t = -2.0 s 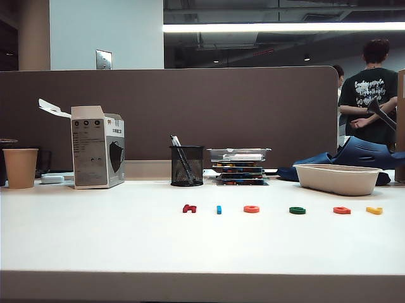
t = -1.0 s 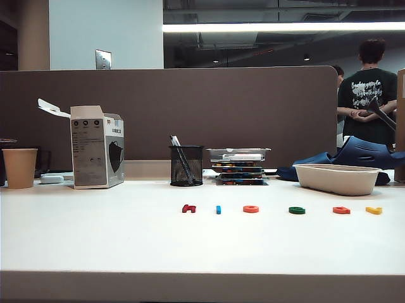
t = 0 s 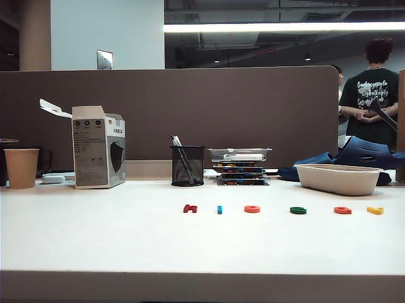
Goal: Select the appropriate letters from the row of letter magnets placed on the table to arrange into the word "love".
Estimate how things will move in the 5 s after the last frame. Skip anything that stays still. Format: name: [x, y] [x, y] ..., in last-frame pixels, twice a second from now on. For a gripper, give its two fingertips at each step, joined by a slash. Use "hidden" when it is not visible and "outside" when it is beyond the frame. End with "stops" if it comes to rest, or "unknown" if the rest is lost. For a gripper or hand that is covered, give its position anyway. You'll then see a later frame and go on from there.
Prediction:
blue letter l magnet: [219, 210] [219, 210] [219, 210] [219, 210] [219, 210] [219, 210] [219, 210] [219, 210] [223, 211] [231, 219] [229, 228]
robot's right gripper: outside outside outside outside [244, 117]/[261, 121] [212, 191]/[230, 191] [212, 204]/[230, 203] [208, 207]/[225, 207] [219, 209]/[220, 209] [230, 221]/[233, 221] [227, 230]/[230, 231]

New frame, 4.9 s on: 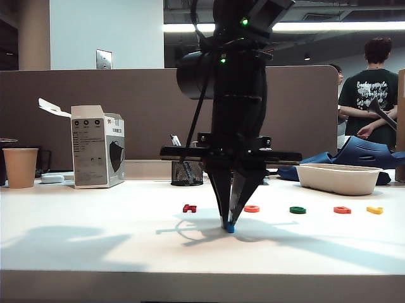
blue letter l magnet: [230, 227] [230, 227] [243, 214] [235, 221] [233, 227] stops
orange-red letter o magnet: [252, 209] [252, 209] [252, 209] [252, 209] [252, 209] [252, 209] [252, 209] [241, 206] stops
robot's right gripper: [226, 228]/[229, 228] [218, 231]/[231, 232] [222, 210]/[245, 211] [215, 215]/[238, 216] [215, 223]/[239, 225] [235, 180]/[255, 181] [244, 185]/[262, 187] [241, 206]/[260, 208] [235, 189]/[252, 190] [235, 190]/[251, 191] [240, 191]/[255, 191]

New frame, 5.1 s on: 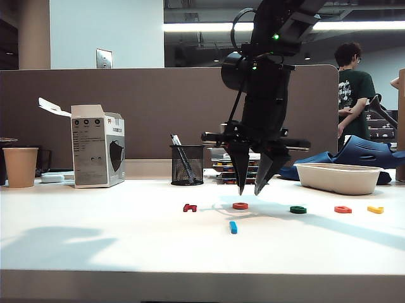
orange-red letter o magnet: [240, 206] [241, 206] [251, 207] [259, 212] [253, 222] [265, 229] [279, 232] [278, 230] [274, 228] stops
robot's right gripper: [240, 192]/[255, 192] [241, 202]/[257, 202] [250, 203]/[253, 203] [258, 213]/[261, 213] [254, 235]/[258, 235] [270, 240]/[274, 240] [287, 238]/[291, 238] [280, 231]/[285, 232] [276, 217]/[281, 217] [273, 181]/[285, 182] [341, 176]/[359, 175]

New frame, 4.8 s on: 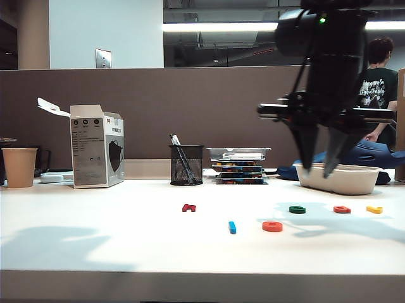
yellow letter v magnet: [375, 210] [375, 210] [375, 210] [375, 210] [375, 210] [379, 210] [382, 211] [383, 211] [375, 197] [349, 199] [326, 220]
robot's right gripper: [305, 176]/[323, 176] [356, 175]/[372, 174] [359, 190]/[374, 191] [354, 206]/[368, 207] [356, 207]/[371, 208] [362, 209]/[375, 210] [371, 211]/[383, 210] [378, 210]/[380, 210] [380, 195]/[383, 195] [340, 200]/[343, 200] [312, 215]/[315, 216]

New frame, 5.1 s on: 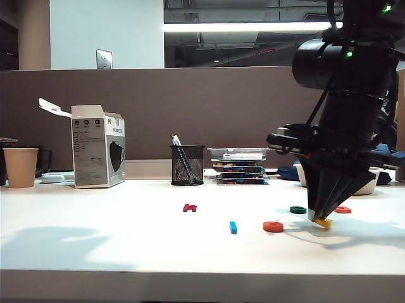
yellow letter v magnet: [323, 222] [327, 228] stops
robot's right gripper: [313, 218]/[316, 218] [319, 226]/[322, 226] [311, 224]/[320, 225] [289, 192]/[298, 194] [277, 171]/[292, 173] [287, 195]/[305, 194] [285, 202]/[307, 201] [283, 209]/[304, 208] [286, 210]/[305, 209] [290, 210]/[301, 209] [290, 210]/[302, 210]

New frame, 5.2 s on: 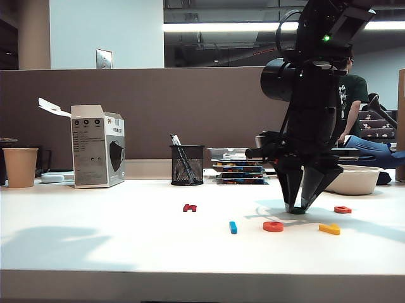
green letter e magnet: [297, 210] [304, 210] [313, 200] [346, 194] [375, 215] [376, 226] stops
robot's right gripper: [291, 211]/[303, 210] [296, 211]/[308, 210] [298, 197]/[310, 196] [339, 194]/[353, 194] [365, 215]/[381, 215] [367, 226]/[383, 226] [363, 227]/[388, 227] [357, 216]/[386, 216] [352, 127]/[356, 127] outside outside

